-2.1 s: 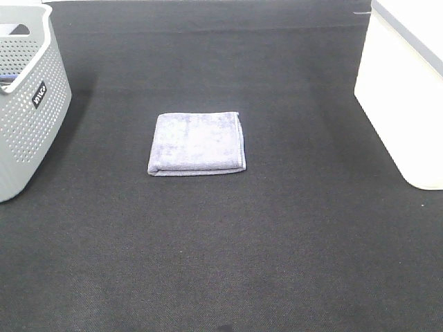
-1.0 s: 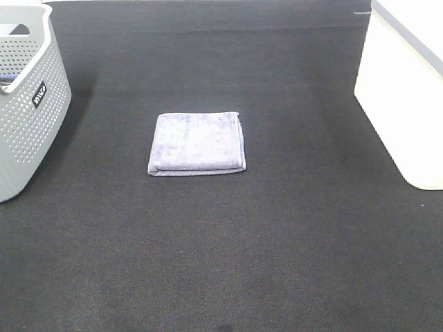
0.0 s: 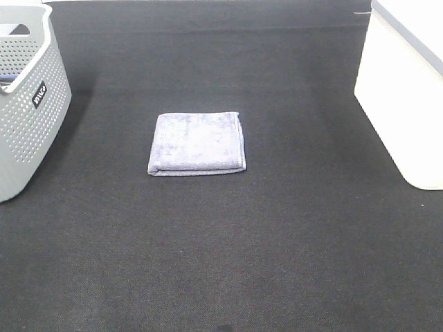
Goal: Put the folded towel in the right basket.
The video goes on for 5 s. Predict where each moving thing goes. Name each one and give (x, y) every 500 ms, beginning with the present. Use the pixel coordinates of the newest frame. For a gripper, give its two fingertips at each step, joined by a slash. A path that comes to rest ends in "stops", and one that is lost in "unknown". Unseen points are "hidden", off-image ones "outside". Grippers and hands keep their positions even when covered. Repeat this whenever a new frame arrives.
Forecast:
black robot gripper: outside outside outside outside outside outside outside (344, 20)/(388, 20) (268, 73)/(306, 79) (240, 123)/(270, 136) (233, 136)/(260, 148)

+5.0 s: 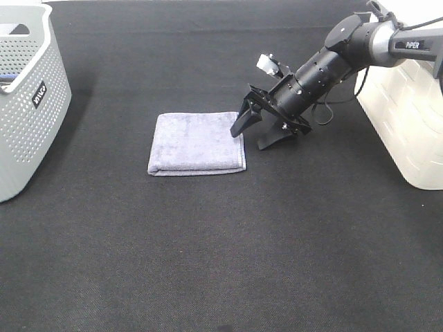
folded lavender towel: (197, 143) (197, 143) (202, 133) (234, 89) (303, 7) (373, 5) (429, 7) hidden hidden hidden hidden
black robot gripper: (233, 136)/(260, 148) (225, 139)/(244, 147) (226, 128)/(234, 126) (225, 95)/(231, 96) outside outside outside outside outside outside outside

